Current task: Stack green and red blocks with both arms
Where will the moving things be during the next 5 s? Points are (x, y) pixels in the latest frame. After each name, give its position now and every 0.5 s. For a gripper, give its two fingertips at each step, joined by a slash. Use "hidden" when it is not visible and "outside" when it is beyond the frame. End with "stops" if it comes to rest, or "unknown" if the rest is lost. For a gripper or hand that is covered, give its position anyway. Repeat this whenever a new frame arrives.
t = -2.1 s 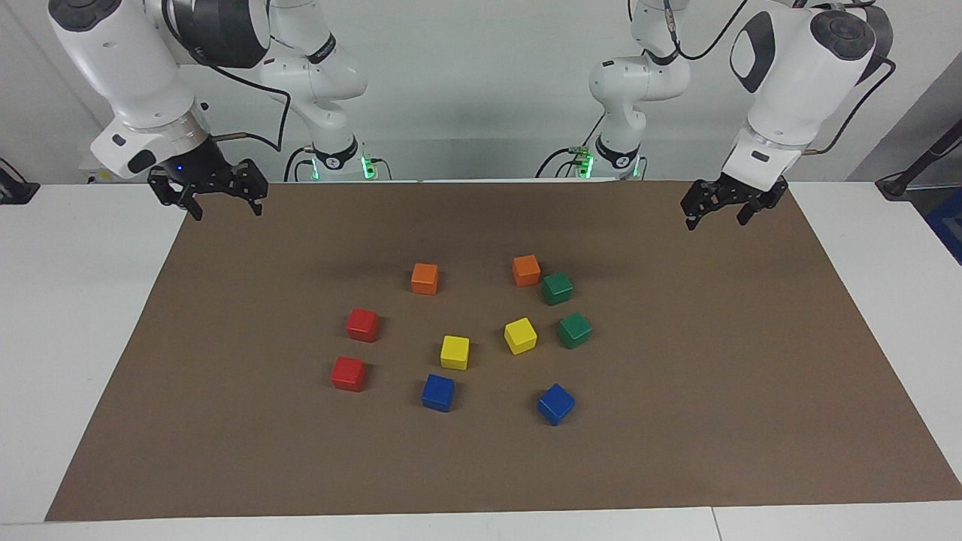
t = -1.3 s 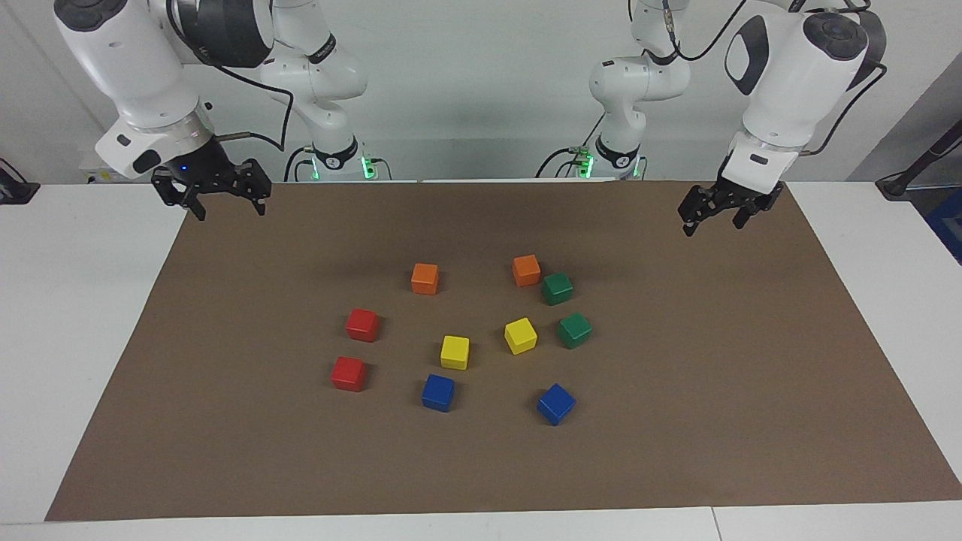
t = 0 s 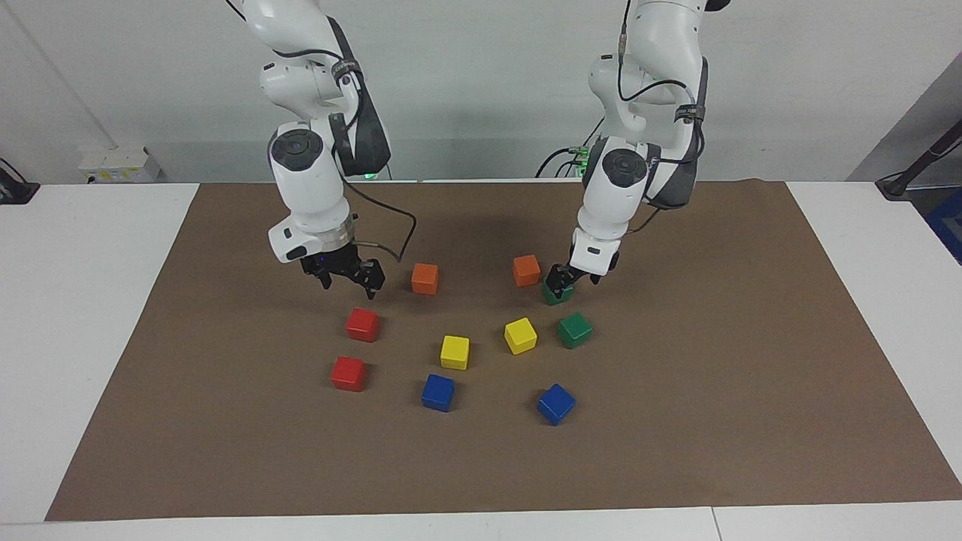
red block: (362, 325) (362, 325) (362, 325) (361, 326) (359, 325) (329, 319) (281, 313) (261, 313) (268, 325) stops
green block: (556, 287) (556, 287) (585, 286) (648, 284) (692, 284) (707, 310) (698, 315) stops
robot's left gripper: (559, 297)/(592, 284) (542, 299)/(575, 286) (541, 297)/(564, 288) (621, 289)/(644, 283) (683, 286)/(707, 283) (692, 313)/(713, 310) (683, 318)/(704, 317) (679, 317)/(712, 315) (594, 317)/(632, 302) (567, 346)/(601, 325) (559, 343)/(592, 325)
robot's right gripper: (329, 286)/(369, 295) (332, 306)/(371, 316) (335, 317)/(373, 327) (338, 322)/(375, 331) (349, 325)/(371, 331) (326, 321)/(349, 324) (265, 314)/(290, 315) (250, 315)/(275, 315) (256, 328)/(281, 327) (254, 327)/(281, 326) (222, 303)/(269, 301)

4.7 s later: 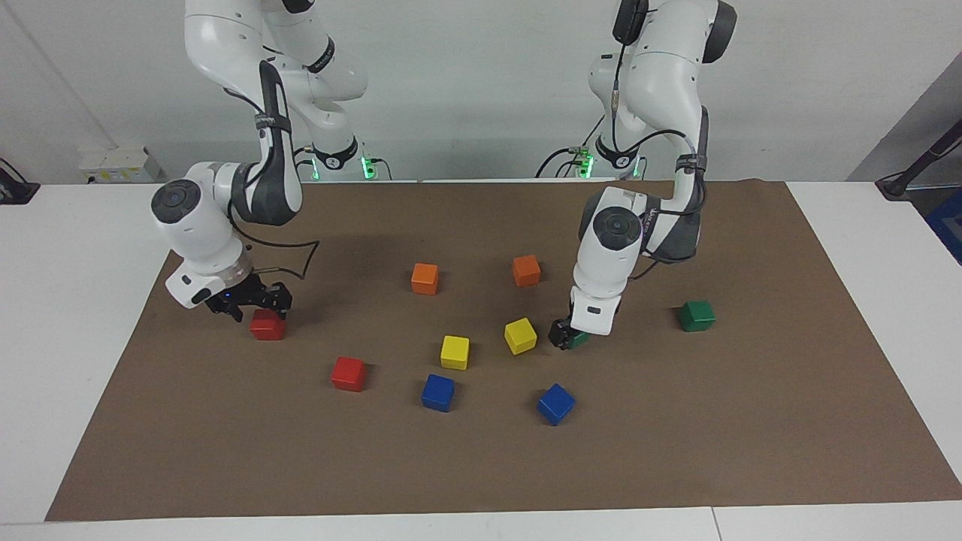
red block: (349, 373) (349, 373) (349, 373) (349, 373) (349, 373) (347, 374) (346, 373) (285, 330) (259, 314) stops
green block: (574, 329) (581, 326) (650, 309) (707, 299) stops
robot's left gripper: (563, 348)/(596, 328) (564, 339)/(589, 325) (632, 307)/(654, 299) (700, 296)/(724, 297) (699, 299)/(722, 299) (696, 306)/(718, 304) (694, 305)/(718, 303) (690, 302)/(729, 299) (708, 258)/(750, 254) (710, 222)/(754, 219) (701, 210)/(747, 208)
robot's right gripper: (242, 319)/(281, 317) (241, 303)/(288, 305) (303, 329)/(347, 336) (320, 364)/(362, 372) (322, 374)/(364, 382) (332, 376)/(364, 382) (335, 376)/(359, 380) (276, 338)/(303, 337) (245, 316)/(271, 316) (250, 320)/(275, 320) (247, 321)/(277, 321)

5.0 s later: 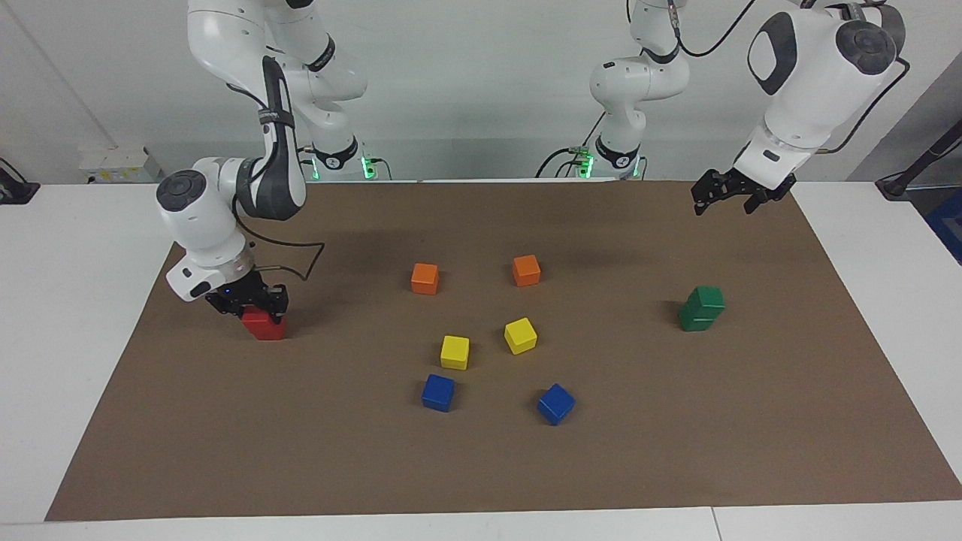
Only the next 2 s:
robot's right gripper: (247, 321)/(277, 321) (236, 307)/(280, 306) (210, 243)/(263, 240) (212, 215)/(264, 211) (210, 218)/(265, 215)

